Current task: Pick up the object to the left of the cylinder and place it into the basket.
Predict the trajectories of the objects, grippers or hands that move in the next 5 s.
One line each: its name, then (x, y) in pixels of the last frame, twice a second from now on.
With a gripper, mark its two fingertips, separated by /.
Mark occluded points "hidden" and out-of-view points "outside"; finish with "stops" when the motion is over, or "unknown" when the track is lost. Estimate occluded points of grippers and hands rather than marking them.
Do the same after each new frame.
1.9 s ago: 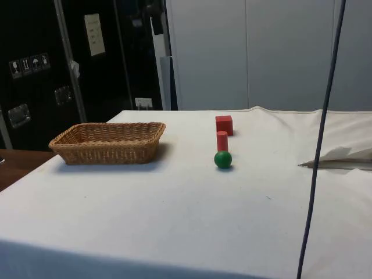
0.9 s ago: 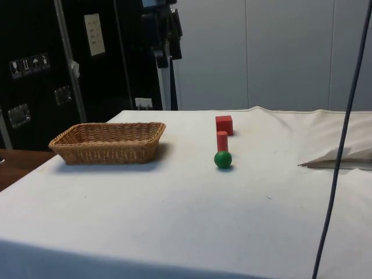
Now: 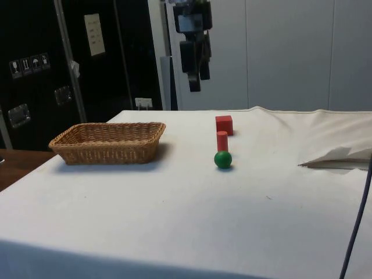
robot gripper: (195, 90)/(205, 78) (207, 110)/(215, 96) (211, 126)/(218, 111) (215, 141)/(221, 125) (219, 157)/(224, 139) (222, 161)/(226, 143) (224, 166)/(228, 147) (220, 165)/(226, 146) (219, 166)/(225, 148) (218, 167)/(224, 152) (215, 168)/(221, 156)

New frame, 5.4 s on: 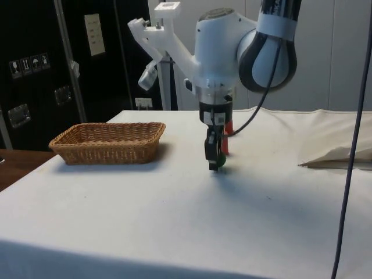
green ball: (217, 159) (202, 144) (184, 131) (165, 118) (150, 120) (136, 123) (125, 125) (130, 129) (135, 133) (141, 134) (148, 134)
robot gripper: (213, 168)/(220, 159) (198, 153)/(205, 145) (179, 140)/(186, 132) (160, 127)/(168, 120) (145, 130)/(153, 122) (131, 132)/(138, 123) (118, 134)/(126, 125) (113, 137)/(124, 125) (109, 140)/(122, 125) (106, 142)/(121, 124) (105, 142)/(121, 124)

